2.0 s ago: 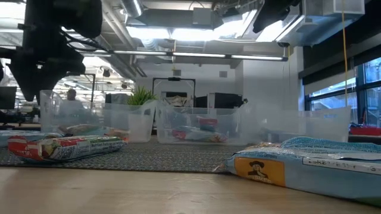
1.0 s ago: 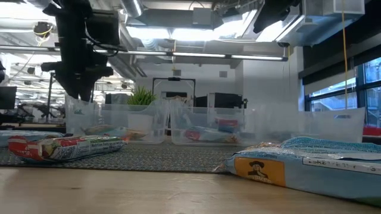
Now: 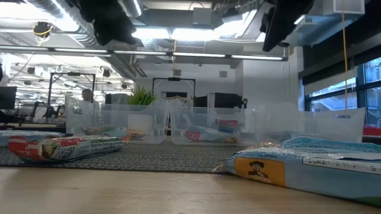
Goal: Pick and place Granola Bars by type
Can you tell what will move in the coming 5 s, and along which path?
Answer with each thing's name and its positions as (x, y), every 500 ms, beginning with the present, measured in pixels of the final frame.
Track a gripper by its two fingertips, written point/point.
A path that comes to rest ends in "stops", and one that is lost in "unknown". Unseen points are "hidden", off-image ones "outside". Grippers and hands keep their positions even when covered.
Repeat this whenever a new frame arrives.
red and blue granola bar: (68, 148) (68, 148) (68, 148) (68, 148) (68, 148) (68, 148) (68, 148) (68, 148) (68, 148) (65, 148) (54, 149)
robot's left gripper: (136, 43)/(135, 34) (130, 24)/(127, 9) (128, 33)/(125, 18) (125, 92)/(126, 85) (129, 112)/(133, 111) (128, 118)/(132, 117) (125, 119)/(133, 117) (119, 121)/(133, 116) (94, 125)/(110, 123) (96, 128)/(116, 125) (86, 152)/(108, 152)
robot's right gripper: (270, 43)/(266, 52) (269, 56)/(265, 66) (290, 48)/(285, 61) (294, 46)/(288, 59) (288, 48)/(283, 60) (292, 50)/(281, 59) (296, 53)/(285, 62) stops

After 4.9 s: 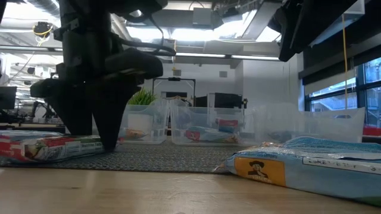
red and blue granola bar: (55, 149) (50, 149) (97, 106) (158, 63) (197, 71) (208, 91) (207, 103) (208, 105) (209, 111) (210, 118) (211, 119)
robot's left gripper: (86, 153)/(107, 152) (85, 152)/(103, 153) (91, 146)/(99, 146) (177, 69)/(183, 63) (207, 69)/(211, 65) (216, 90)/(219, 89) (216, 98)/(219, 97) (216, 98)/(219, 97) (216, 98)/(221, 96) (219, 51)/(224, 40) (195, 20)/outside
robot's right gripper: (295, 53)/(283, 61) (295, 53)/(283, 62) (295, 54)/(283, 62) (294, 53)/(284, 62) (294, 52)/(289, 63) (290, 50)/(289, 62) (295, 47)/(296, 61) (296, 47)/(297, 61) (302, 47)/(301, 61) (319, 36)/(310, 55) (321, 82)/(305, 88)

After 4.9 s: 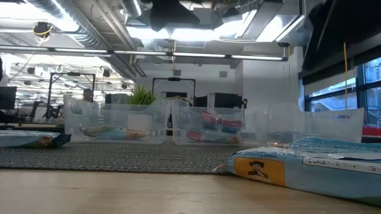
blue and green granola bar: (316, 149) (316, 149) (319, 149) (323, 127) hidden hidden hidden hidden (183, 29) (131, 82) (118, 108)
robot's left gripper: (199, 23)/(202, 5) (191, 8)/outside (188, 4)/outside outside outside outside outside outside (193, 24)/(193, 18) (139, 85)/(140, 85) (130, 109)/(130, 110)
robot's right gripper: (319, 57)/(304, 72) (351, 159)/(328, 145) (343, 163)/(334, 157) (320, 105)/(318, 107) outside outside outside outside outside/(283, 10) (332, 66)/(324, 85) (367, 137)/(346, 143)

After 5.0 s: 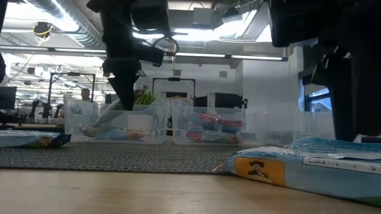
blue and green granola bar: (118, 108) (121, 115) (123, 121) (125, 124) stops
red and blue granola bar: (345, 150) (345, 150) (344, 150) (343, 150) (342, 149) (337, 115) (270, 66) (244, 82) (233, 113) stops
robot's left gripper: (130, 109)/(130, 110) (129, 109)/(129, 110) (128, 109)/(129, 111) (139, 99)/(141, 100) (140, 99)/(141, 99) (146, 55)/(149, 51) outside outside (212, 23)/(213, 4) (232, 36)/(230, 22) (263, 96)/(258, 93)
robot's right gripper: (367, 137)/(346, 143) (364, 157)/(344, 157) (359, 157)/(342, 157) (357, 169)/(341, 167) (354, 169)/(346, 168) (353, 136)/(348, 136) (248, 49)/(249, 51) (226, 92)/(227, 92) (220, 108)/(223, 108) (232, 49)/(236, 54) (247, 32)/(250, 39)

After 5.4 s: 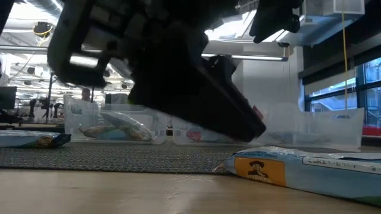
blue and orange Quaker granola bar: (313, 173) (313, 173) (318, 170) (323, 168) (323, 168) (323, 168) (323, 168) (323, 168) (322, 168) (318, 168) (316, 169)
robot's left gripper: (261, 132)/(251, 136) (262, 145)/(249, 151) (262, 153)/(253, 159) (273, 138)/(271, 144) (276, 139)/(270, 144) (277, 136)/(269, 142) (287, 105)/(271, 116) (312, 73)/(286, 79) (322, 149)/(303, 169) (307, 173)/(287, 188) (303, 176)/(289, 188)
robot's right gripper: (251, 36)/(255, 42) (251, 36)/(256, 42) (250, 35)/(255, 42) (238, 26)/(243, 34) (241, 21)/(245, 30) (243, 16)/(248, 25) stops

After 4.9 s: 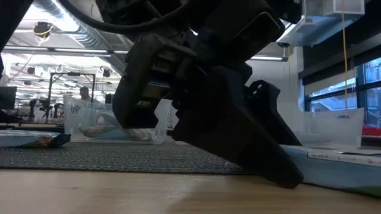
blue and orange Quaker granola bar: (314, 168) (291, 128) (214, 67) (143, 76) (123, 102) (119, 107) (115, 112) (117, 121) (119, 128) stops
robot's left gripper: (304, 176)/(288, 189) (275, 169)/(268, 173) (201, 55)/(196, 51) (137, 75)/(137, 74) (110, 110)/(111, 111) (110, 110)/(111, 111) (111, 109)/(113, 111) (129, 72)/(129, 68) (69, 71)/(67, 65) (40, 97)/(40, 95) (22, 118)/(20, 124)
robot's right gripper: (244, 16)/(248, 25) (245, 17)/(249, 26) (250, 19)/(253, 28) (253, 14)/(256, 24) (252, 14)/(256, 24) (251, 15)/(255, 24) stops

